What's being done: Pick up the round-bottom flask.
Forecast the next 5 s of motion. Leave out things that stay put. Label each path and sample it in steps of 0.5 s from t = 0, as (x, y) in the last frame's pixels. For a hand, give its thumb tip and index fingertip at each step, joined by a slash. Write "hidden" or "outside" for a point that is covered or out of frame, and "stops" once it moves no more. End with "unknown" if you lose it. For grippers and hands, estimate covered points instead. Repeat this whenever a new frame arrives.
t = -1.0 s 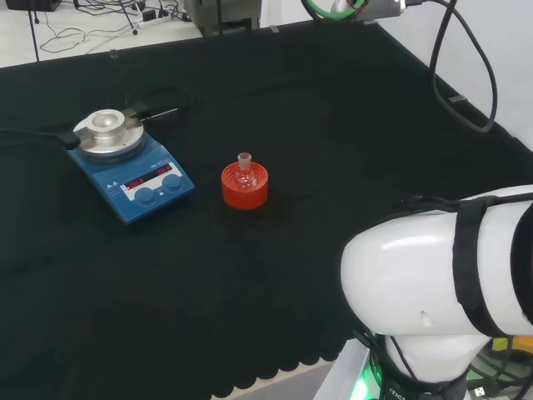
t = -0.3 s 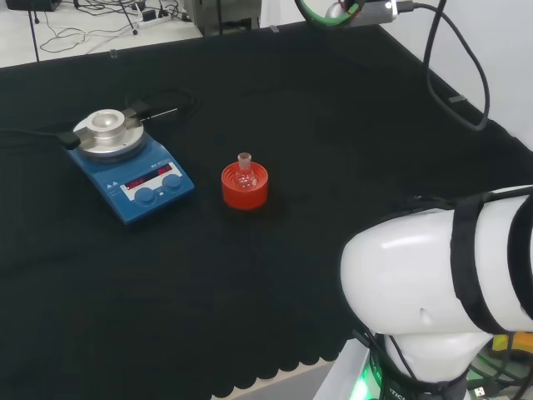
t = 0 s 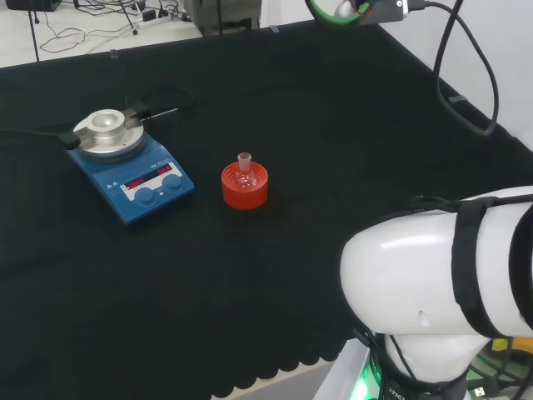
white robot hand: outside outside (277, 33)/(291, 13) (269, 76)/(281, 54) (261, 119)/(270, 95) (254, 145)/(261, 118) (249, 152)/(256, 124) (245, 159)/(252, 131) (243, 166)/(248, 139) (240, 169)/(246, 144) (239, 170)/(245, 147)

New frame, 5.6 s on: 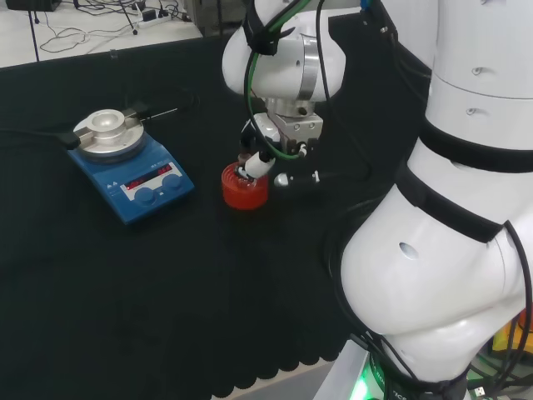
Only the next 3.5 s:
clear round-bottom flask: (245, 173) (246, 174) (247, 174) (247, 174) (248, 174) (248, 174) (247, 173) (247, 160)
white robot hand: (236, 172)/(243, 150) (239, 171)/(246, 151) (241, 170)/(248, 152) (243, 169)/(250, 154) (244, 169)/(251, 156) (244, 169)/(251, 156) (243, 170)/(249, 156) (242, 154)/(245, 139)

